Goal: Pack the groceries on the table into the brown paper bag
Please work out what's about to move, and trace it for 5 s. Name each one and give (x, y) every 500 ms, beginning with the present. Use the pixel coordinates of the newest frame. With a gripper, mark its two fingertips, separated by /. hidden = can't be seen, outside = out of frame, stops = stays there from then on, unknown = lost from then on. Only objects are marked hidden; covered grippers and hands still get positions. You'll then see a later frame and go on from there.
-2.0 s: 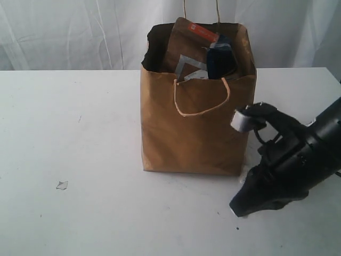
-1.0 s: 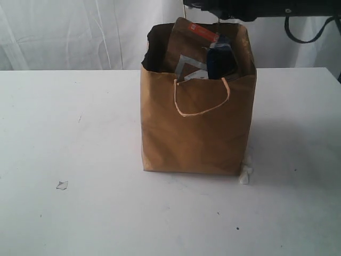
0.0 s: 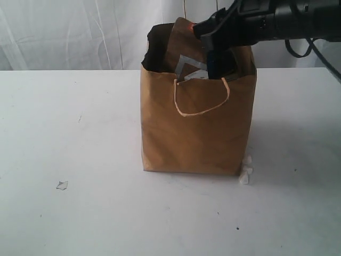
robot's right gripper: (197, 31)/(217, 21) outside (309, 46)/(312, 46) outside (278, 102)/(279, 102) (240, 142)/(240, 142) (299, 134)/(299, 134) (262, 138)/(262, 138) (234, 130)/(235, 130) (266, 68)/(280, 66) (335, 91)/outside

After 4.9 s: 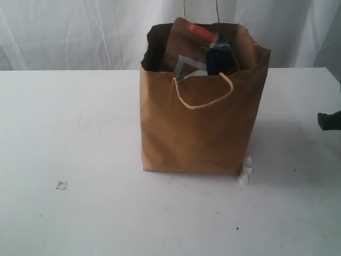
small white piece 2: (247, 160) (247, 160) (247, 160) (247, 160) (247, 160) hidden (248, 161) (248, 161) hidden hidden (239, 141)
small white piece 3: (248, 170) (248, 170) (248, 170) (248, 170) hidden (250, 169) (250, 169) (250, 169) (253, 172) stops
robot's right gripper: outside (287, 135)/(302, 125) (266, 161)/(270, 147) (261, 171)/(261, 151) (247, 170)/(250, 151) (244, 164)/(247, 154) (246, 154)/(246, 154) (252, 160)/(265, 149) (244, 164)/(257, 156) (250, 161)/(253, 159) (242, 146)/(245, 145)

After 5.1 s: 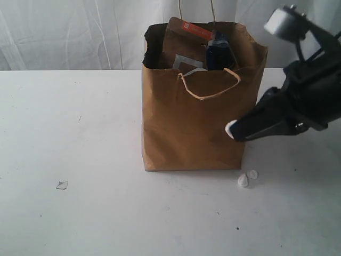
small white piece 2: (232, 129) hidden (179, 14) hidden hidden hidden hidden hidden hidden hidden hidden
robot's right gripper: (234, 131)/(237, 130) outside (178, 20)/(180, 20) (176, 28)/(190, 28) outside outside (314, 156)/(314, 156) (247, 197)/(247, 197) (282, 178)/(286, 171) (257, 179)/(272, 158) (249, 178)/(264, 159)

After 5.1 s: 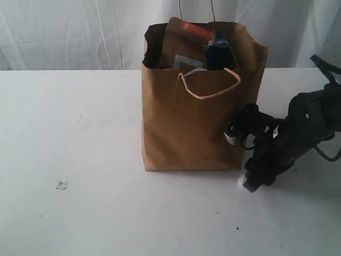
robot's right gripper: (249, 179)/(264, 160) (252, 175)/(256, 169) (271, 181)/(273, 179) (273, 184)/(275, 183) (248, 49)/(251, 48) (231, 35)/(234, 35) (214, 34)/(235, 27) (264, 85)/(279, 77) (305, 100)/(313, 101) (281, 153)/(306, 152) (262, 170)/(286, 168)

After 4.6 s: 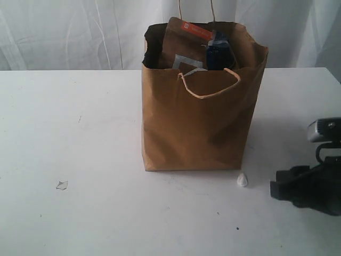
small white piece 4: (242, 180) hidden hidden (242, 180) (239, 187) (245, 165) (224, 100) (196, 27) (195, 45) (194, 64) (193, 71)
robot's right gripper: (278, 179)/(303, 178) (253, 165)/(276, 163) (227, 185)/(247, 180) (224, 172)/(243, 167) (231, 183)/(240, 180) (255, 186)/(258, 185) (218, 14)/(221, 14) (195, 21)/(199, 21) (198, 42)/(211, 36) outside outside

